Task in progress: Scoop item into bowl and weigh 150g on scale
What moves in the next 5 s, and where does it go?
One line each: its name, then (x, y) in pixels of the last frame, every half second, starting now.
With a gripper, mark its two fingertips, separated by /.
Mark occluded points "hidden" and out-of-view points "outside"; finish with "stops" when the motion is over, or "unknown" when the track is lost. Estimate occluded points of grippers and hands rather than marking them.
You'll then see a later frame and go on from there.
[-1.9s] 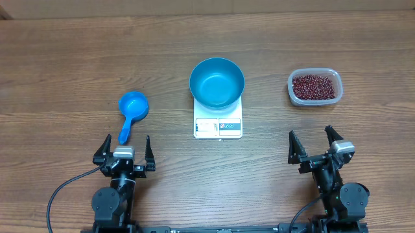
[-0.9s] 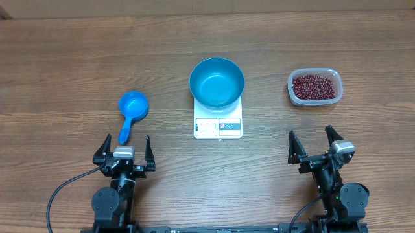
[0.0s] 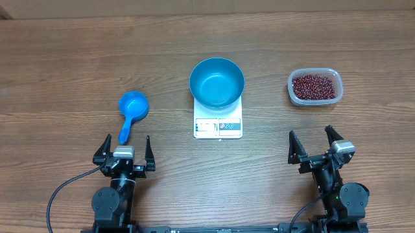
robot's left gripper: (112, 136)/(148, 137) (112, 136)/(148, 137) (112, 136)/(148, 137) (110, 134)/(147, 136) (115, 137)/(150, 138) (107, 119)/(146, 123) (109, 75)/(148, 77) (109, 85)/(131, 86) (114, 114)/(140, 114) (126, 122)/(146, 122) (126, 121)/(147, 121)

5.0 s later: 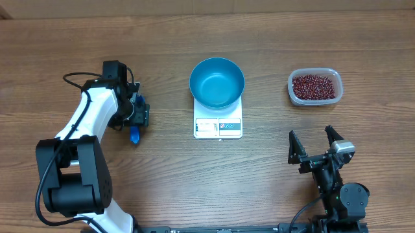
blue measuring scoop: (132, 112) (131, 111) (132, 111) (134, 109) (136, 108) (137, 107) (136, 94) (139, 56) (168, 42) (201, 43) (226, 44)
robot's left gripper: (126, 121)/(147, 121) (122, 119)/(151, 114) (123, 122)/(151, 116) (131, 120)/(145, 116) (135, 119)/(142, 117) (137, 118)/(142, 117) (140, 111)/(143, 110) (144, 62)/(147, 60) (173, 59)/(175, 57) (208, 64)/(210, 61) (227, 57)/(229, 53)
robot's right gripper: (293, 132)/(326, 127) (293, 132)/(326, 127) (293, 132)/(326, 127) (293, 132)/(326, 127) (293, 132)/(326, 127) (293, 132)/(326, 127) (293, 132)/(326, 127) (293, 132)/(326, 127) (293, 132)/(326, 127) (292, 132)/(324, 128) (299, 115)/(327, 113)

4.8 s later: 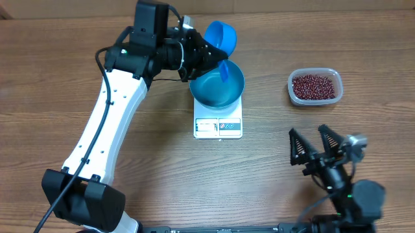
blue measuring scoop: (220, 44) (235, 43) (243, 43) (241, 42) (240, 42) stops
robot's left gripper: (224, 59)/(226, 56) (236, 58)/(237, 54) (247, 57)/(249, 53) (246, 50)/(247, 46) (246, 55)/(248, 51) (245, 56)/(247, 53) (246, 57)/(248, 53) (245, 56)/(247, 52) (245, 57)/(247, 53) (244, 60)/(248, 52) (244, 66)/(253, 49)
robot's right gripper: (294, 129)/(321, 125) (293, 79)/(309, 76) (253, 70)/(265, 69) (242, 67)/(256, 71) (230, 68)/(256, 70) (240, 65)/(252, 65) (241, 64)/(250, 65) (240, 61)/(249, 62) (242, 61)/(245, 61) stops

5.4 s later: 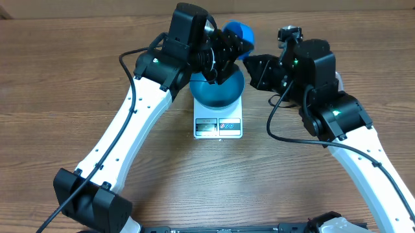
blue measuring scoop: (239, 41) (285, 60) (315, 71) (320, 72) (321, 84) stops
robot's left gripper: (237, 65)/(251, 44) (216, 55)/(238, 36) (208, 59)/(237, 49) (204, 65)/(234, 59) (204, 65)/(234, 60) (203, 66)/(234, 60) (203, 66)/(234, 60) (201, 65)/(232, 60) (197, 64)/(229, 59) stops
robot's right gripper: (249, 62)/(249, 62) (292, 65)/(292, 65) (317, 65)/(317, 65) (323, 71)/(323, 71) (321, 84)/(321, 84) (317, 86)/(324, 85) (310, 78)/(342, 76) (323, 72)/(350, 76) (313, 81)/(337, 84) (316, 85)/(332, 86) (313, 87)/(322, 87)

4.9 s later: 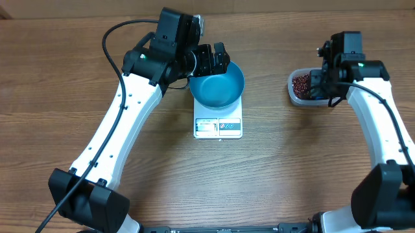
blue measuring scoop: (322, 85) (322, 86) (322, 86) (322, 87) (322, 85) (323, 82) (325, 76) (327, 73) (326, 74) (325, 77) (325, 77)
robot's left gripper: (197, 64)/(228, 59) (197, 64)/(228, 59) (197, 65)/(228, 60) (197, 65)/(228, 59) (197, 64)/(228, 59) (197, 61)/(229, 59) (196, 66)/(225, 70) (186, 55)/(214, 60) (201, 78)/(201, 78) (213, 117)/(213, 117) (228, 115)/(228, 115)
robot's right gripper: (313, 87)/(324, 87) (316, 86)/(323, 86) (317, 86)/(321, 86) (318, 86)/(319, 86) (319, 88)/(319, 88) (323, 85)/(323, 85) (323, 81)/(323, 81) (327, 76)/(327, 76) (325, 78)/(325, 78) stops

